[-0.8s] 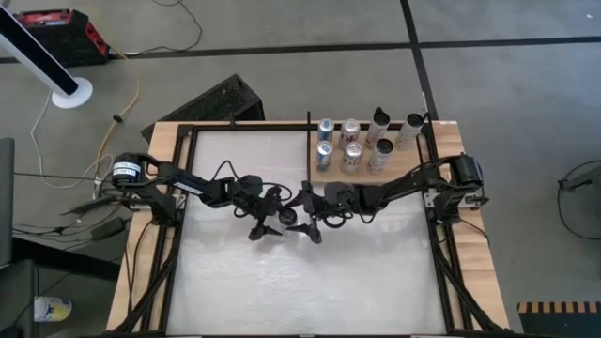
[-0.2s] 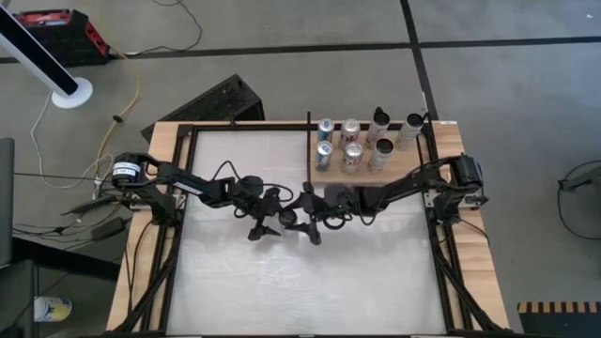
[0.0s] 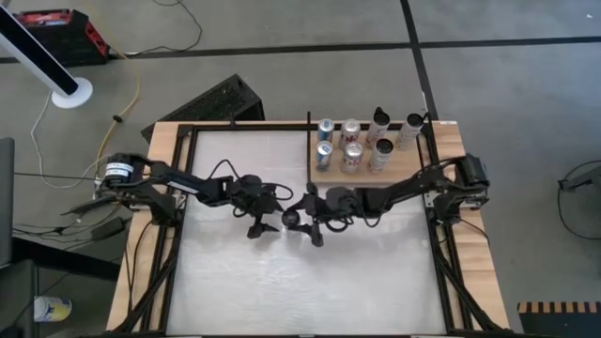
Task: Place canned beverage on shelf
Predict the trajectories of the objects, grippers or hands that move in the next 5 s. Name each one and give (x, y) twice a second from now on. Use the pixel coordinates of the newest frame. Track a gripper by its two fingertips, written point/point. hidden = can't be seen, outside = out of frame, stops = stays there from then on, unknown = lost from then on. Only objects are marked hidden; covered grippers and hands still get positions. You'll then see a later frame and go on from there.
slim can with black lid: (291, 223) (346, 207) (393, 185) (405, 169) (415, 161) stops
robot's right gripper: (287, 227)/(286, 210) (338, 210)/(345, 192) (388, 178)/(402, 169) (401, 160)/(417, 154) (411, 150)/(428, 147) (414, 145)/(432, 145) (411, 144)/(429, 144) (410, 145)/(428, 144) (408, 145)/(426, 144) (409, 141)/(432, 141) (387, 151)/(407, 141)

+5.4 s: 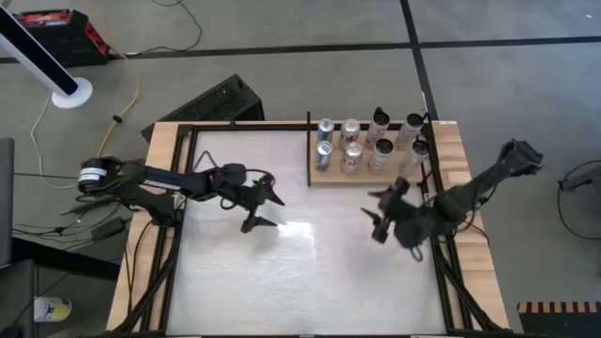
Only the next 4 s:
robot's left gripper: (285, 206)/(278, 225) (262, 180)/(260, 201) (248, 178)/(248, 196) (242, 180)/(241, 197) (235, 176)/(240, 191) stops
robot's right gripper: (361, 205)/(369, 190) (348, 196)/(348, 195) (356, 190)/(357, 190) (365, 188)/(365, 187) (371, 192)/(371, 191) stops

